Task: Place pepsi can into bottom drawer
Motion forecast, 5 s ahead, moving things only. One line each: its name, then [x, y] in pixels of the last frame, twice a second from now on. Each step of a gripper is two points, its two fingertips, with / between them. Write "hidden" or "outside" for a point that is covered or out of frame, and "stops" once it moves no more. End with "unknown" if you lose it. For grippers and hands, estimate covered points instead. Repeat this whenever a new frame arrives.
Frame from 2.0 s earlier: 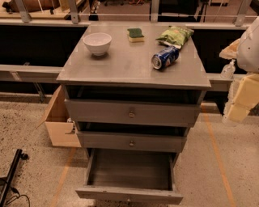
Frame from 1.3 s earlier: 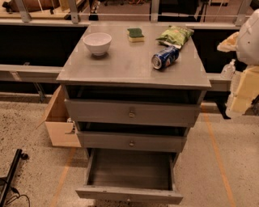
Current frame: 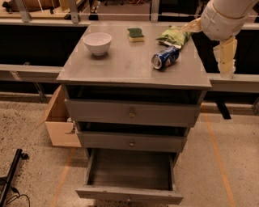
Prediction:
robot gripper with yellow fingers: [180, 30]/[227, 77] [162, 34]/[210, 69] [161, 32]/[208, 68] [160, 34]/[207, 64] [158, 36]/[205, 61] [155, 36]/[201, 58] [151, 34]/[193, 56] [149, 39]/[188, 59] [152, 43]/[184, 61] [156, 46]/[181, 61] [160, 49]/[178, 61]

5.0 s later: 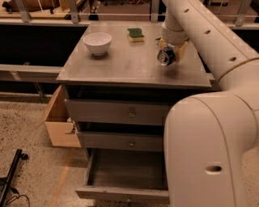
blue pepsi can: [168, 54] [174, 57] [180, 59] [180, 77] [181, 79] [174, 99] [164, 125] [164, 132] [163, 138] [163, 145] [166, 154]
robot gripper with yellow fingers: [160, 49]/[178, 61] [164, 52]/[184, 65] [168, 54]/[189, 69] [167, 71]/[189, 85] [168, 74]/[191, 88] [160, 94]/[183, 107] [151, 122]/[172, 130] [151, 129]/[171, 136] [151, 135]/[171, 142] [152, 143]/[171, 148] [155, 152]/[173, 157]

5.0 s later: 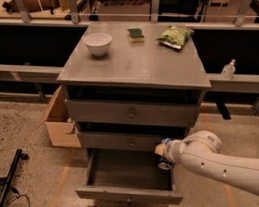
blue pepsi can: [166, 154] [162, 159] [158, 164] [154, 167] [149, 169] [144, 170] [140, 169] [136, 168] [132, 168] [130, 169] [128, 170]
robot gripper with yellow fingers: [155, 152]/[173, 157] [152, 156]/[170, 161] [149, 161]/[166, 165] [145, 165]/[162, 169] [141, 167]/[157, 170] [136, 168]/[151, 170] [133, 167]/[147, 169] [129, 167]/[143, 169] [125, 166]/[139, 168] [123, 167]/[137, 169] [120, 169]/[134, 170]

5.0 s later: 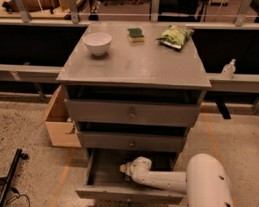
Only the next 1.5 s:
blue pepsi can: [128, 170] [128, 177] stops
robot gripper with yellow fingers: [120, 169]/[134, 170] [116, 169]/[141, 171] [118, 168]/[146, 172] [121, 168]/[149, 172]

